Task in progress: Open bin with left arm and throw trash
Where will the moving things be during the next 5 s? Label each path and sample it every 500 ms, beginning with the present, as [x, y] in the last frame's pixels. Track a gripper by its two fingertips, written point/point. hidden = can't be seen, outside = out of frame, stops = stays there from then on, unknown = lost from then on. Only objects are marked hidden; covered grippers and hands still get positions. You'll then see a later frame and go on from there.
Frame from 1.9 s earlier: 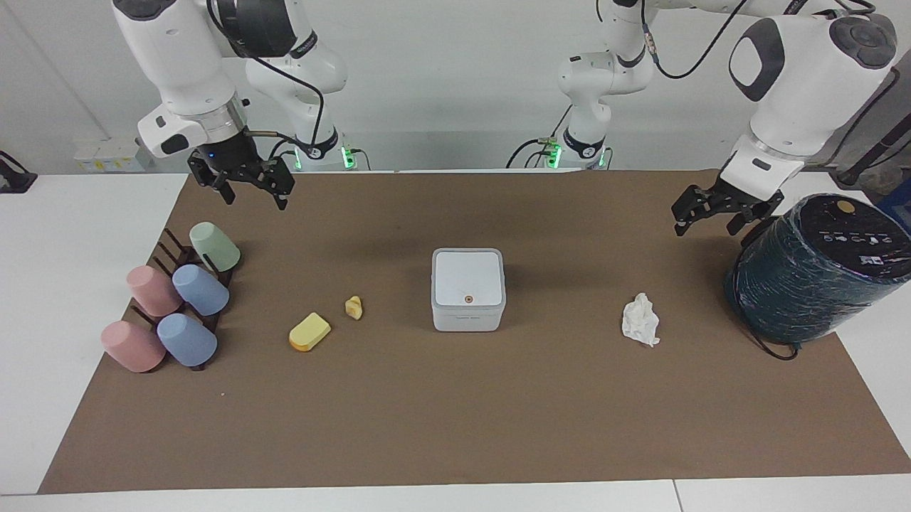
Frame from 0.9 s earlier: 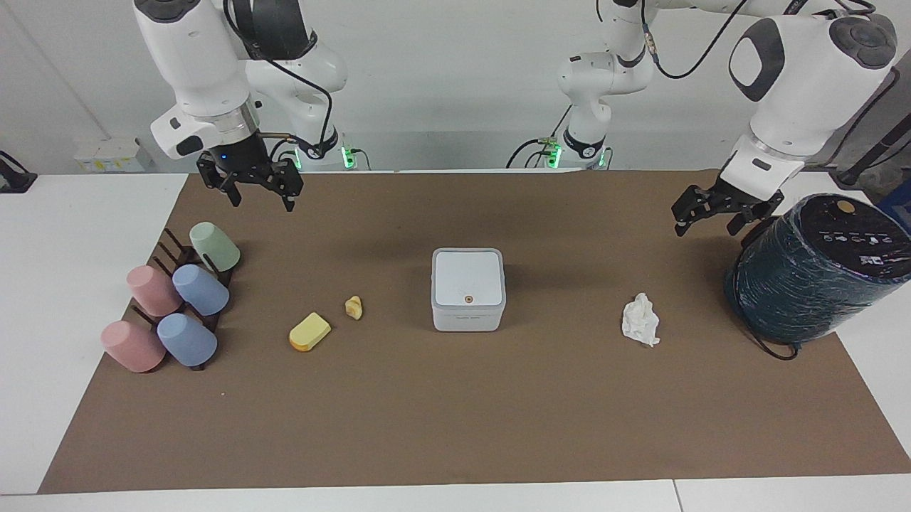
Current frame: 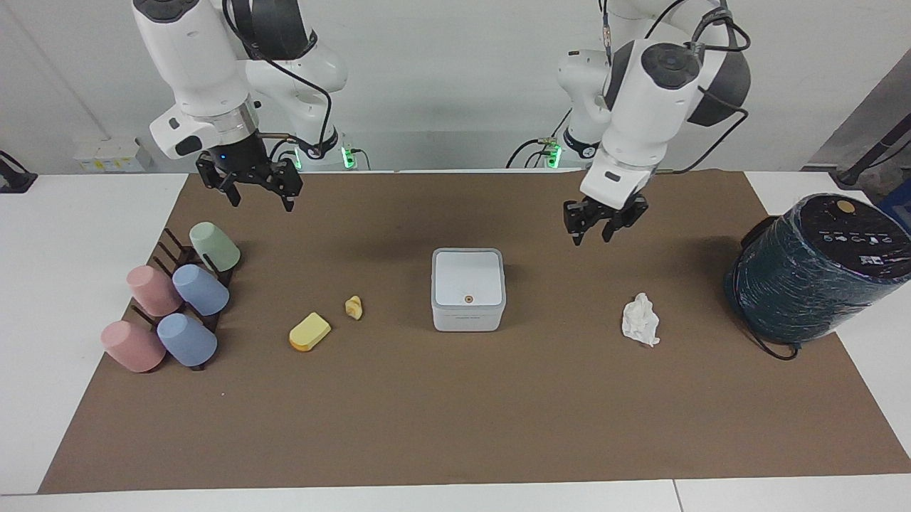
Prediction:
white bin lid: [468, 277] [468, 277] [468, 277] [468, 277] [468, 276] [468, 253] [468, 245] stops
large yellow sponge piece: [309, 331] [309, 331] [309, 331] [309, 331] [309, 331] [309, 331] [309, 331] [312, 329] [325, 326] [380, 307] [438, 293]
robot's left gripper: [575, 243]/[603, 239] [522, 258]/[522, 258] [499, 272]/[499, 272] [473, 287]/[474, 287] [468, 288]/[468, 288] [517, 277]/[518, 277] [581, 287]/[582, 287] [627, 292]/[640, 291] [630, 304]/[661, 305] [630, 318]/[640, 318] [642, 315]/[643, 315]
robot's right gripper: [239, 203]/[288, 208] [239, 203]/[288, 208] [238, 203]/[287, 208] [236, 202]/[284, 207] [237, 224]/[284, 229] [241, 259]/[286, 264] [264, 318]/[305, 322] [297, 329]/[326, 330] [327, 325]/[330, 325] [391, 303]/[394, 303] [447, 280]/[450, 280]

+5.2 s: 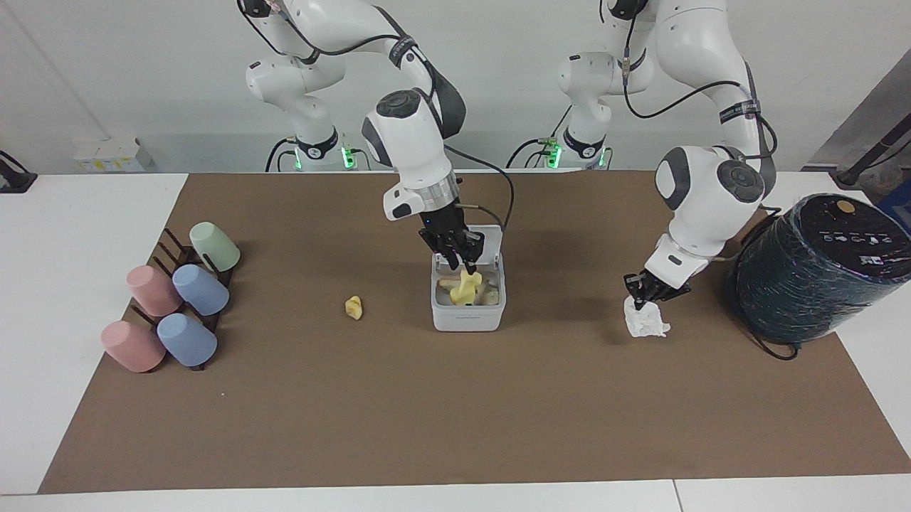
small yellow scrap: [353, 307] [353, 307] [353, 307] [354, 308] [356, 306] [397, 295] [443, 288] [451, 293] stops
crumpled white tissue: [645, 317] [603, 303] [516, 292] [481, 280] [467, 279] stops
robot's left gripper: [639, 308]/[640, 308] [599, 294]/[601, 294] [508, 285]/[510, 285] [463, 264]/[466, 263] [461, 271]/[487, 261] [529, 262]/[554, 247] [667, 246]/[699, 238] [706, 207]/[758, 206] [700, 217]/[752, 217] [693, 219]/[744, 219] [683, 217]/[734, 217]
robot's right gripper: [456, 269]/[470, 273] [419, 272]/[457, 280] [344, 305]/[384, 306] [344, 311]/[367, 309] [354, 311]/[358, 311] [403, 289]/[406, 289] [445, 286]/[452, 286] [424, 280]/[463, 284] [364, 274]/[406, 280] [269, 234]/[315, 242] [230, 208]/[278, 216]

